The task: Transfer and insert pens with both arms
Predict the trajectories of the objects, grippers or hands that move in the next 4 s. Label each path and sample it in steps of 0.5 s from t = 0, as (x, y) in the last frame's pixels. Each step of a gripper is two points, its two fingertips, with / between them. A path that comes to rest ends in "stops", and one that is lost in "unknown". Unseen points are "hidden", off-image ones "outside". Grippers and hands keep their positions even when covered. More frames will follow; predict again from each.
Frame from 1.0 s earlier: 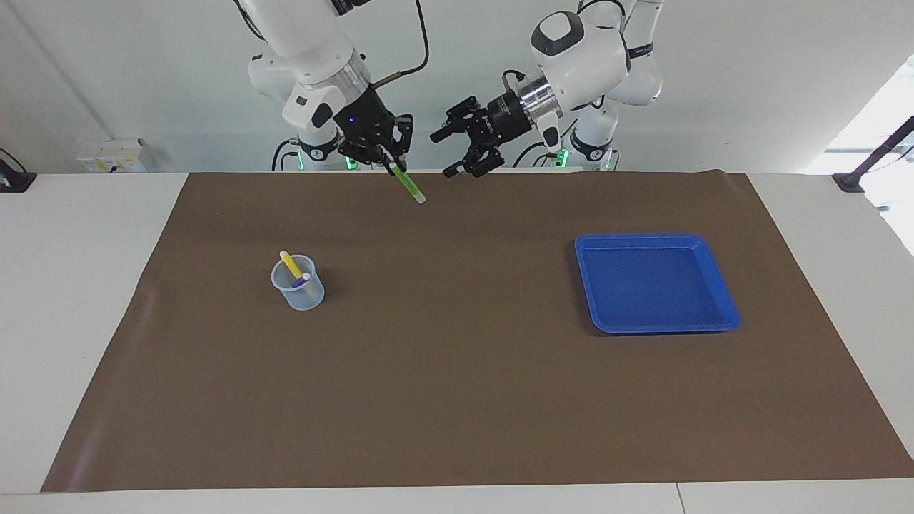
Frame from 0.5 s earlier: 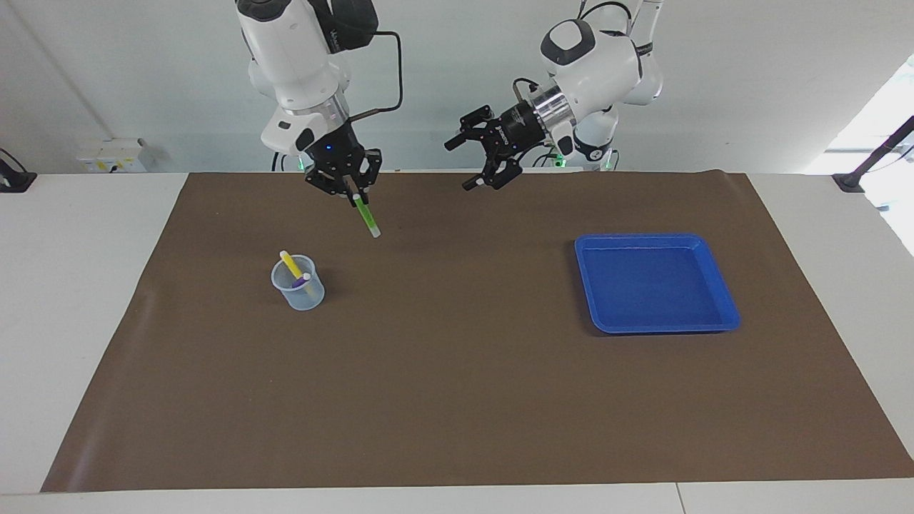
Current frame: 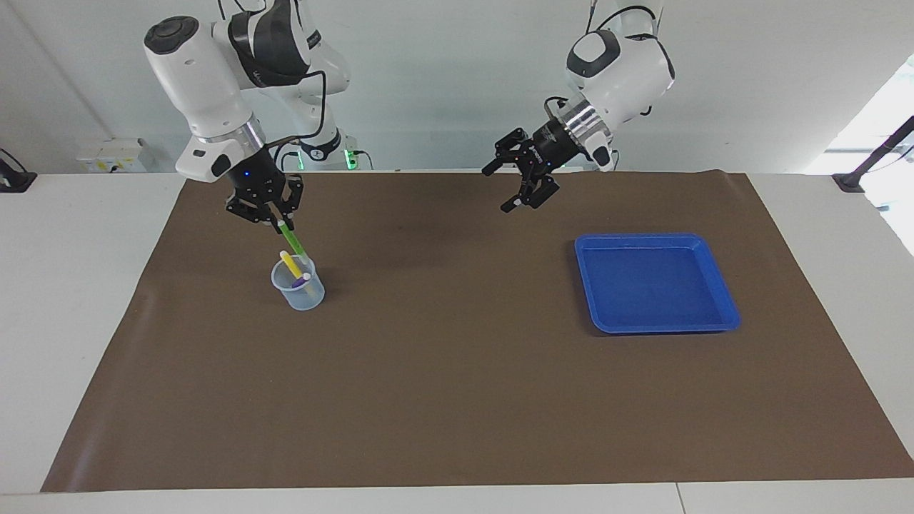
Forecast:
green pen: (294, 243) (295, 256) (298, 265) (306, 278) stops
robot's left gripper: (512, 215)/(496, 182) (557, 229)/(546, 199) (583, 226)/(586, 201) (632, 207)/(658, 188) (661, 179)/(705, 176) (652, 189)/(699, 192) (661, 178)/(710, 182) (656, 195)/(703, 198) (662, 188)/(709, 191)
robot's right gripper: (280, 234)/(289, 231) (285, 244)/(293, 241) (286, 253)/(294, 250) (266, 261)/(301, 250) (235, 254)/(281, 241) (191, 219)/(243, 213) (182, 199)/(236, 198) (189, 193)/(242, 194) (201, 193)/(254, 193)

